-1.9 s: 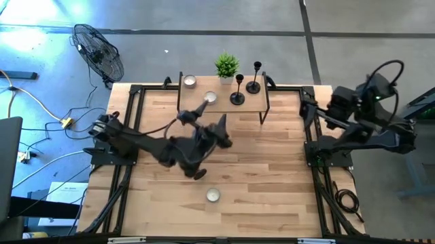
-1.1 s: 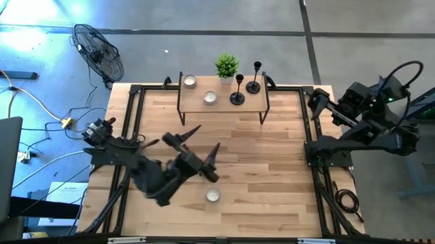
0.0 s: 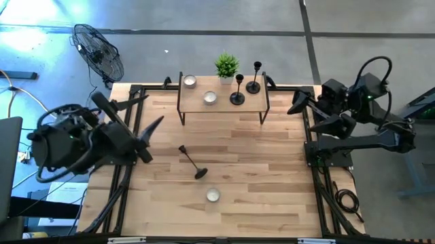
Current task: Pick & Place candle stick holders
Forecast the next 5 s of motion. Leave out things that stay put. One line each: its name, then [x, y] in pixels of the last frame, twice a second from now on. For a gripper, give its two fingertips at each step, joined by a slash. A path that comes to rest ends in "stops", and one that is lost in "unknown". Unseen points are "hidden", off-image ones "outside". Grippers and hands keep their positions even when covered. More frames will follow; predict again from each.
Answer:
robot's left gripper: [150, 95]/[164, 114] [136, 106]/[143, 117] [130, 97]/[136, 107] [127, 91]/[130, 102] [134, 92]/[135, 103] [169, 109]/[168, 118] [188, 121]/[184, 128] [180, 139]/[175, 144] [195, 146]/[192, 151] [196, 153]/[193, 158] [193, 157]/[190, 162]
robot's right gripper: [308, 128]/[286, 112] [298, 120]/[280, 104] [283, 120]/[268, 106] [283, 117]/[269, 102] [279, 116]/[265, 102] [271, 118]/[259, 104] [273, 129]/[258, 115] [268, 131]/[257, 117] [266, 134]/[256, 119] [267, 139]/[256, 124] [267, 140]/[256, 126]

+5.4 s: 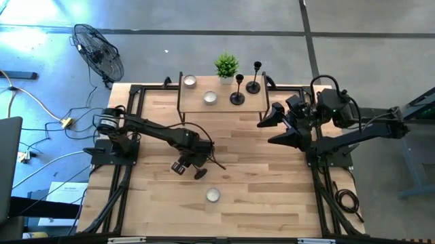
black candlestick holder: [194, 163] [195, 157] [195, 149] [202, 139] [217, 128] [232, 117] [229, 115] [220, 127] [223, 130] [238, 129] [240, 131]
robot's left gripper: [193, 159]/[190, 163] [191, 157]/[191, 157] [183, 141]/[183, 141] [199, 118]/[199, 118] [225, 123]/[225, 123] [243, 117]/[244, 118] [225, 120]/[225, 120] [215, 145]/[215, 145] [221, 139]/[221, 139] [239, 140]/[239, 140] [241, 141]/[241, 141]
robot's right gripper: [267, 140]/[256, 126] [267, 141]/[256, 127] [269, 144]/[257, 130] [270, 142]/[259, 127] [267, 136]/[258, 119] [276, 136]/[265, 114] [277, 127]/[276, 104] [266, 131]/[265, 109] [259, 138]/[256, 120] [249, 141]/[245, 125] [245, 139]/[241, 123]

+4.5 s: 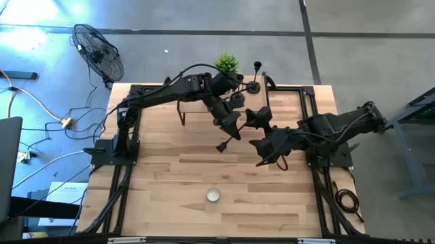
robot's right gripper: [249, 141]/[245, 125] [245, 139]/[241, 123] [244, 140]/[239, 125] [244, 137]/[240, 127] [243, 135]/[241, 128] [243, 135]/[240, 129] [241, 136]/[239, 129] [239, 134]/[237, 128] [239, 128]/[239, 127] [241, 123]/[241, 123] [242, 122]/[242, 122]

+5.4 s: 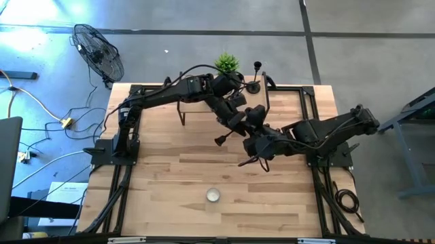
black candlestick holder: [239, 127] [240, 126] [240, 126] [241, 125] [241, 125] [243, 125] [245, 125] [249, 130] [262, 124] [280, 111] [281, 111]
robot's left gripper: [243, 136]/[245, 136] [246, 133]/[247, 134] [246, 132]/[248, 133] [247, 132]/[248, 132] [246, 131]/[249, 132] [243, 133]/[249, 134] [244, 130]/[249, 132] [241, 127]/[246, 130] [228, 116]/[233, 121] [216, 100]/[220, 110] [190, 102]/[194, 115]
robot's right gripper: [241, 123]/[241, 123] [242, 122]/[242, 122] [243, 122]/[243, 122] [244, 121]/[244, 121] [244, 121]/[244, 121] [244, 121]/[244, 121] [247, 121]/[247, 121] [250, 126]/[250, 126] [264, 121]/[264, 121] [280, 111]/[280, 111] [278, 114]/[278, 114]

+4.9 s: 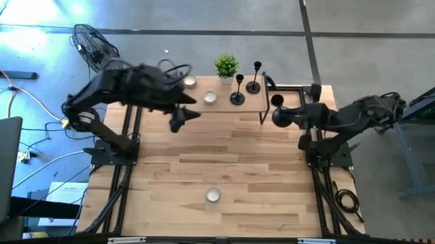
black candlestick holder: [281, 113] [284, 105] [277, 101] [268, 97] [260, 95] [259, 96] [256, 95] [257, 94] [255, 95] stops
robot's left gripper: [198, 103]/[201, 115] [164, 112]/[165, 128] [153, 124]/[150, 140] [154, 139]/[147, 155] [159, 131]/[156, 147] [166, 134]/[164, 150] [165, 123]/[168, 139] [165, 122]/[168, 138] [164, 120]/[168, 136] [167, 122]/[170, 138] [168, 121]/[171, 137]
robot's right gripper: [279, 114]/[279, 114] [278, 110]/[278, 110] [266, 104]/[266, 104] [262, 98]/[262, 98] [258, 97]/[258, 97] [257, 98]/[257, 98] [255, 96]/[255, 96] [255, 98]/[255, 98] [253, 97]/[253, 97] stops

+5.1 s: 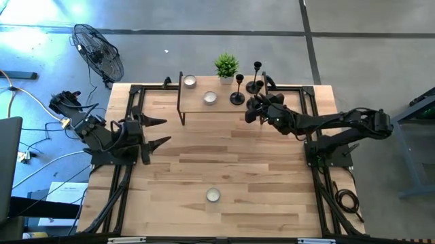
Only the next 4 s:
robot's left gripper: [168, 122]/[171, 137] [168, 122]/[171, 137] [170, 126]/[172, 139] [179, 141]/[181, 156] [188, 146]/[191, 161] [204, 166]/[210, 181] [209, 171]/[217, 185] [218, 170]/[226, 187] [243, 178]/[247, 209]
robot's right gripper: [250, 97]/[253, 96] [248, 97]/[254, 93] [255, 97]/[262, 92] [263, 107]/[269, 100] [272, 113]/[276, 105] [280, 125]/[281, 116] [280, 133]/[280, 124] [280, 137]/[279, 127] [280, 139]/[279, 129]

